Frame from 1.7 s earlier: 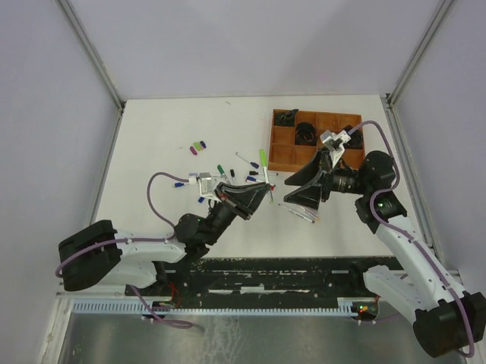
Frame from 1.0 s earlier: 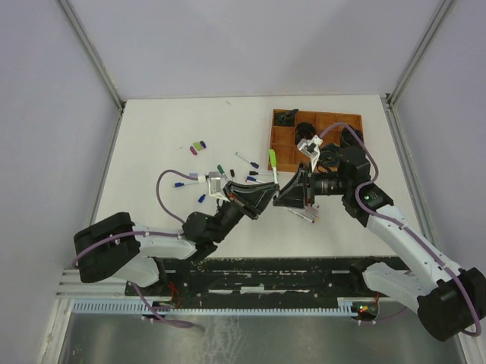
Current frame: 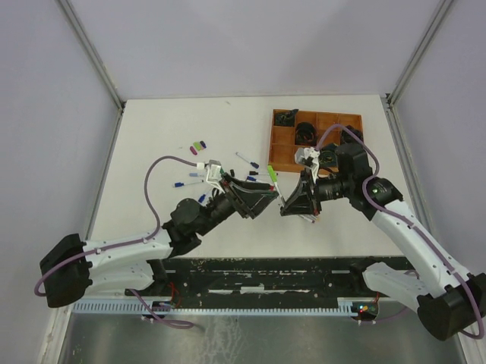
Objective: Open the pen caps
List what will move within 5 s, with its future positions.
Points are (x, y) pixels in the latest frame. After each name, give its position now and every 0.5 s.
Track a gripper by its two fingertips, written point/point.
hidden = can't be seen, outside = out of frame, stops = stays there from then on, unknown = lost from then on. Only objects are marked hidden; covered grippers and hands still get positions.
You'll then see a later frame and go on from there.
white pen body with lime green end: (279, 194) (281, 197) (279, 194) (278, 192) (278, 191) (279, 191) (280, 191) (280, 192) (278, 190) (277, 185) (283, 185)
robot's left gripper: (271, 185)/(278, 192) (284, 190)/(286, 193) (284, 188)/(284, 188) (285, 184)/(285, 184) (285, 184)/(285, 184) (285, 184)/(286, 185) (260, 169)/(264, 173) (274, 173)/(274, 176) (272, 168)/(272, 169) (218, 116)/(218, 116) (203, 154)/(204, 154)
robot's right gripper: (281, 210)/(281, 210) (281, 214)/(281, 214) (278, 214)/(278, 205) (275, 207)/(275, 203) (275, 205)/(275, 203) (275, 204)/(275, 204) (278, 204)/(278, 204) (278, 207)/(278, 207) (277, 204)/(277, 204) (278, 205)/(278, 205) (290, 197)/(290, 197)

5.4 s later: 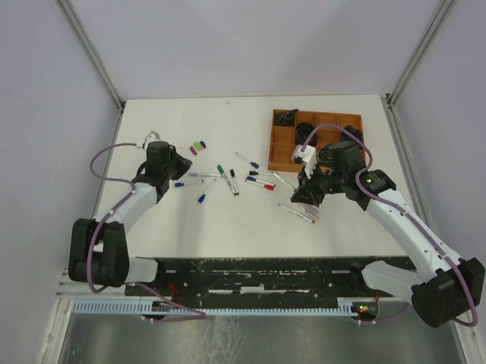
white pen body with lime green end: (287, 184) (287, 184) (288, 184) (288, 184) (288, 184) (287, 191) (289, 202) (295, 215) (295, 218) stops
robot's left gripper: (189, 163)/(189, 163) (182, 161)/(182, 160) (184, 157)/(185, 156) (184, 156)/(187, 154) (184, 157)/(188, 153) (182, 156)/(189, 149) (215, 166)/(227, 162) (202, 171)/(221, 171) (197, 178)/(216, 177) (196, 182)/(215, 181) (198, 185)/(219, 183)
robot's right gripper: (292, 197)/(292, 197) (293, 198)/(293, 198) (293, 198)/(293, 198) (293, 198)/(293, 198) (293, 198)/(293, 198) (293, 201)/(293, 201) (303, 213)/(303, 213) (305, 224)/(305, 224) (304, 225)/(304, 224) (303, 227)/(305, 223) (301, 222)/(303, 217)

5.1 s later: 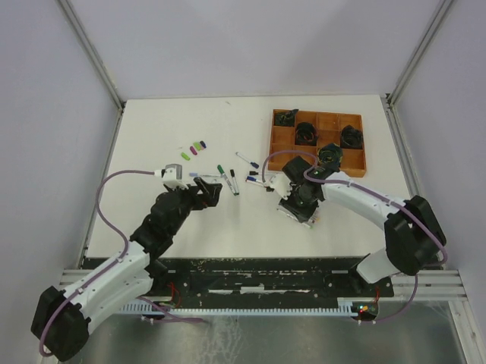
black pen cap: (232, 173) (232, 173) hidden hidden hidden hidden hidden hidden hidden hidden (267, 181)
white pen body with black end: (235, 185) (235, 185) (235, 185) (235, 185) (235, 185) (235, 185) (235, 185) (237, 184) (238, 183) (245, 188) (264, 195)
robot's left gripper: (200, 186)/(219, 184) (211, 177)/(229, 172) (213, 185)/(226, 180) (221, 179)/(232, 175) (222, 177)/(230, 173) (227, 179)/(234, 176) (231, 180)/(237, 177) (234, 180)/(236, 179) (235, 180)/(236, 180) (240, 176)/(241, 176) (262, 193)/(263, 192)
robot's right gripper: (300, 221)/(303, 216) (308, 202)/(311, 198) (311, 198)/(314, 193) (312, 197)/(316, 193) (315, 196)/(318, 192) (313, 198)/(316, 194) (313, 199)/(316, 194) (313, 199)/(316, 195) (312, 199)/(315, 195) (302, 204)/(305, 200) (283, 211)/(286, 196)

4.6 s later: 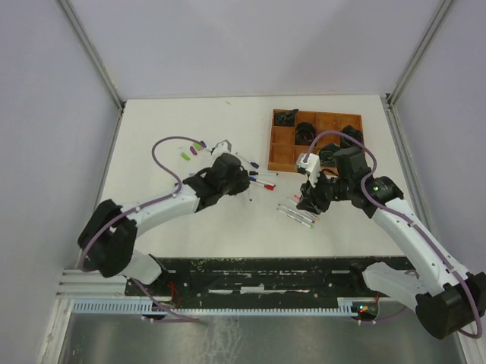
black pen cap: hidden (267, 181) (273, 179) (279, 180) (282, 181) (285, 182) (287, 188) stops
white pen body with black end: (248, 190) (271, 197) (279, 196) (285, 196) (288, 198) (291, 199) (294, 203) stops
robot's left gripper: (247, 182)/(247, 182) (269, 189)/(270, 189) (278, 189)/(278, 189) (285, 189)/(286, 189) (286, 190)/(287, 190) (269, 189)/(282, 192) (270, 178)/(282, 184) (289, 186)/(295, 188) (289, 182)/(293, 183) (293, 185)/(295, 186) (295, 186)/(295, 186)
robot's right gripper: (296, 206)/(299, 199) (282, 212)/(285, 198) (280, 209)/(284, 198) (279, 206)/(282, 201) (281, 204)/(281, 204) (284, 203)/(284, 203) (288, 209)/(288, 209) stops

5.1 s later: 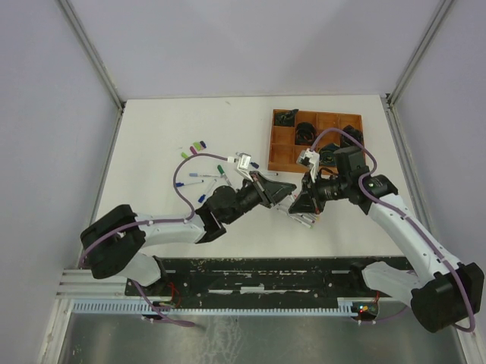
black pen cap: (289, 189) (285, 178) hidden hidden hidden hidden (216, 151) stops
white pen body with black end: (297, 203) (292, 195) (292, 200) (305, 192) (314, 187) (314, 187) (315, 187) (317, 187) (325, 189) (333, 198) (334, 206)
robot's left gripper: (294, 184)/(294, 184) (284, 168)/(284, 168) (252, 128)/(252, 128) (236, 145)/(236, 145) (225, 146)/(226, 146) (222, 150)/(222, 150) (213, 153)/(217, 151) (213, 153)/(219, 151) (211, 131)/(221, 126) (198, 172)/(216, 168) (195, 172)/(213, 168)
robot's right gripper: (289, 209)/(289, 209) (283, 195)/(283, 195) (288, 207)/(288, 207) (302, 197)/(302, 197) (313, 190)/(313, 190) (313, 190)/(313, 190) (313, 190)/(313, 190) (313, 190)/(313, 190) (326, 191)/(326, 191) (338, 205)/(338, 205) (336, 211)/(337, 210)

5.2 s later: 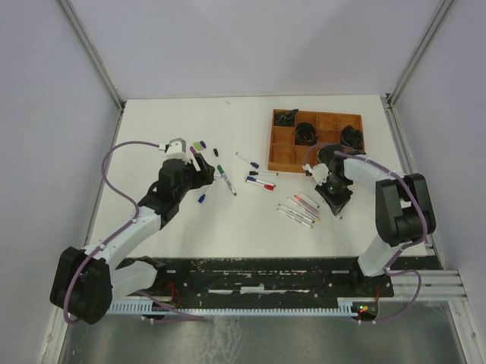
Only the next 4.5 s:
robot's left gripper: (194, 172)/(213, 168) (195, 173)/(213, 169) (195, 173)/(213, 169) (195, 173)/(213, 170) (195, 173)/(213, 169) (194, 173)/(212, 169) (201, 176)/(217, 171) (233, 189)/(246, 185) (224, 179)/(233, 177) (224, 182)/(231, 181)
robot's right gripper: (335, 214)/(337, 212) (334, 214)/(338, 211) (332, 214)/(336, 210) (332, 216)/(335, 214) (335, 215)/(336, 214) (333, 214)/(338, 211) (329, 201)/(334, 197) (323, 195)/(328, 191) stops

